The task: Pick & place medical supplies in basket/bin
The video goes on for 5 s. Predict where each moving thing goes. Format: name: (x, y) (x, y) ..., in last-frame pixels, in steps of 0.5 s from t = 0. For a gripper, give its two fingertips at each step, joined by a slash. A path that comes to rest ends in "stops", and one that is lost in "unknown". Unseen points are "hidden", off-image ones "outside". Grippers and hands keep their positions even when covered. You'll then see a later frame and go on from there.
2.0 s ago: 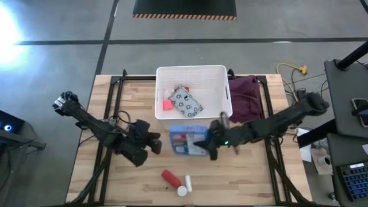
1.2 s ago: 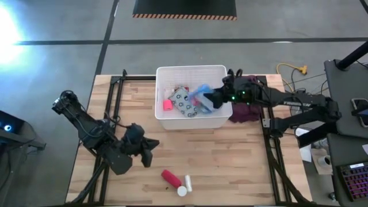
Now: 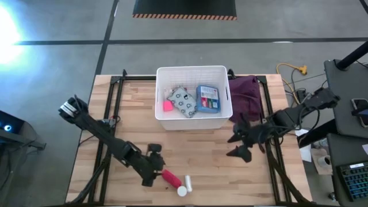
red bandage roll: (171, 179) (171, 179) (172, 174) (172, 167) (178, 151) (180, 100) (177, 98) (174, 111) stops
robot's left gripper: (165, 165)/(164, 173) (172, 172)/(169, 180) (170, 170)/(168, 177) (169, 163)/(168, 168) (173, 147)/(173, 152) (175, 88)/(177, 94) (171, 81)/(176, 88) (165, 119)/(167, 131) (160, 167)/(161, 178) (167, 176)/(168, 187) (173, 185)/(174, 196)
robot's right gripper: (227, 155)/(228, 143) (230, 161)/(233, 150) (230, 160)/(233, 149) (230, 159)/(233, 148) (228, 158)/(231, 147) (225, 153)/(228, 141) (224, 153)/(227, 142) (224, 160)/(226, 148) (215, 173)/(215, 159) (202, 187)/(199, 171) (190, 194)/(189, 178)

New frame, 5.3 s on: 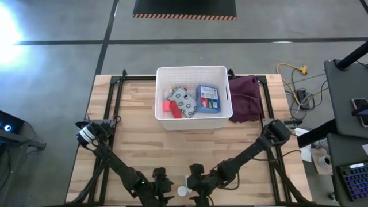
orange pill bottle with white cap: (182, 191) (182, 191) (181, 185) (181, 176) (181, 168) (181, 167) stops
robot's left gripper: (174, 185)/(175, 197) (174, 182)/(175, 193) (170, 178)/(172, 189) (166, 173)/(168, 184) (159, 165)/(162, 174) (158, 162)/(162, 171) (159, 162)/(163, 171) (159, 162)/(163, 171) (158, 162)/(162, 171) stops
robot's right gripper: (189, 199)/(188, 182) (184, 200)/(183, 184) (177, 190)/(178, 174) (176, 177)/(177, 162) (175, 171)/(177, 156) (178, 172)/(180, 157) (178, 171)/(180, 157) (176, 168)/(178, 158) (178, 165)/(180, 155) (180, 171)/(182, 155) (178, 171)/(180, 155)

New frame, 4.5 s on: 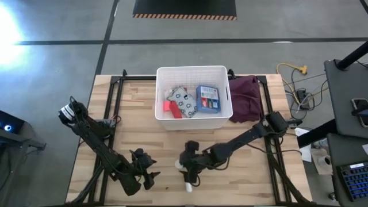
orange pill bottle with white cap: (180, 164) (180, 164) (180, 164) (180, 164) (181, 163) (183, 150) (190, 114) hidden hidden (201, 115) (201, 115)
robot's right gripper: (180, 171)/(182, 155) (178, 171)/(180, 155) (176, 172)/(178, 156) (176, 170)/(178, 157) (177, 168)/(178, 159) (180, 161)/(181, 153) (187, 107)/(192, 100) (188, 96)/(195, 86) (193, 128)/(202, 118) (194, 162)/(205, 156) (184, 182)/(194, 176)

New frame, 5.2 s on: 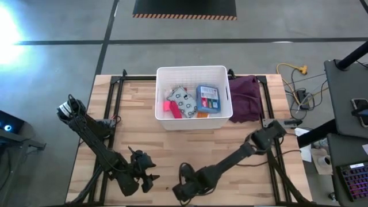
white gauze roll: hidden hidden hidden (189, 99) (193, 104) stops
robot's left gripper: (156, 167)/(160, 176) (156, 167)/(159, 176) (156, 168)/(160, 177) (160, 168)/(163, 177) (163, 165)/(167, 174) (174, 144)/(178, 154) (174, 111)/(179, 119) (161, 93)/(167, 101) (144, 105)/(143, 114) (132, 104)/(133, 112) (136, 105)/(136, 112)
robot's right gripper: (180, 188)/(191, 181) (186, 186)/(194, 179) (186, 170)/(187, 169) (191, 113)/(194, 111) (193, 89)/(203, 81) (200, 111)/(204, 96) (226, 115)/(229, 100) (242, 122)/(240, 107) (237, 124)/(234, 111) (232, 122)/(230, 109) (235, 125)/(232, 112)

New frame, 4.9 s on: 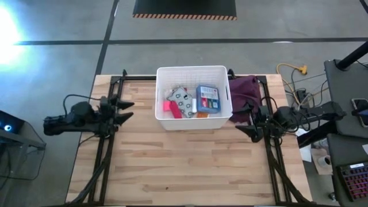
robot's left gripper: (135, 105)/(135, 113) (141, 108)/(140, 113) (145, 114)/(144, 122) (147, 118)/(146, 126) (148, 119)/(147, 127) (150, 120)/(149, 128) stops
robot's right gripper: (235, 126)/(231, 113) (238, 123)/(234, 112) (233, 117)/(233, 105) (230, 126)/(230, 113) (235, 136)/(229, 123) (237, 135)/(230, 124) (241, 137)/(233, 124) (245, 137)/(237, 124) stops

